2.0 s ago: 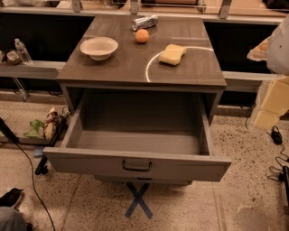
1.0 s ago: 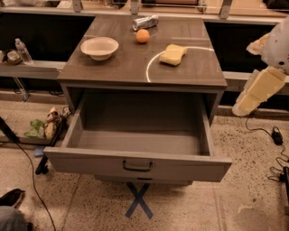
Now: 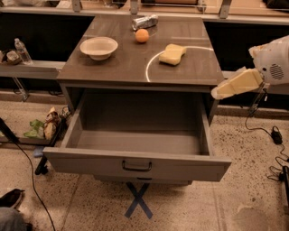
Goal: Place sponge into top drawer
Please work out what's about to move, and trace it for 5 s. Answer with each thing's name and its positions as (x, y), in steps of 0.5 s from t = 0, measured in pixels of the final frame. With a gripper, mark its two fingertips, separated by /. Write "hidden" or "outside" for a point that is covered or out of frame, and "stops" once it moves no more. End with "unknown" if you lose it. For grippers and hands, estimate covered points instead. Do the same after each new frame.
robot gripper with yellow fingers: (214, 95)/(219, 85) (207, 91)/(213, 82) (187, 80)/(193, 72) (176, 72)/(182, 65) (165, 65)/(172, 58) (158, 58)/(164, 52) (160, 54)/(161, 49) (156, 54)/(160, 49) (155, 56)/(160, 50) (155, 60)/(161, 52) (157, 61)/(163, 52)

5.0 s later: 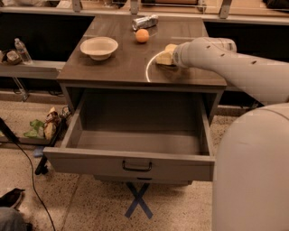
yellow sponge: (171, 54) (170, 54) (170, 51) (168, 50) (161, 54) (155, 57) (150, 59) (132, 71) (126, 86) (123, 98) (129, 102)
robot gripper with yellow fingers: (157, 61)/(163, 52) (159, 61)/(163, 55) (161, 60)/(164, 53) (160, 60)/(163, 52) (156, 64)/(157, 56) (152, 67)/(153, 58) (147, 69)/(148, 60) (127, 79)/(129, 71) (119, 93)/(120, 85) (114, 103)/(116, 95) (118, 106)/(122, 98)

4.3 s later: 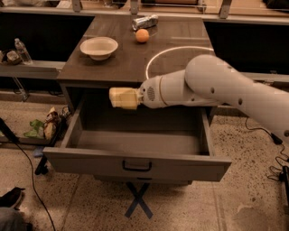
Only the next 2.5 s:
yellow sponge: (121, 97) (127, 100) (134, 104) (139, 109) (145, 118) (150, 126)
robot gripper with yellow fingers: (113, 102)/(115, 94) (117, 105)/(120, 97) (121, 109)/(125, 101) (124, 107)/(129, 99) (125, 93)/(130, 86) (126, 79)/(130, 73)

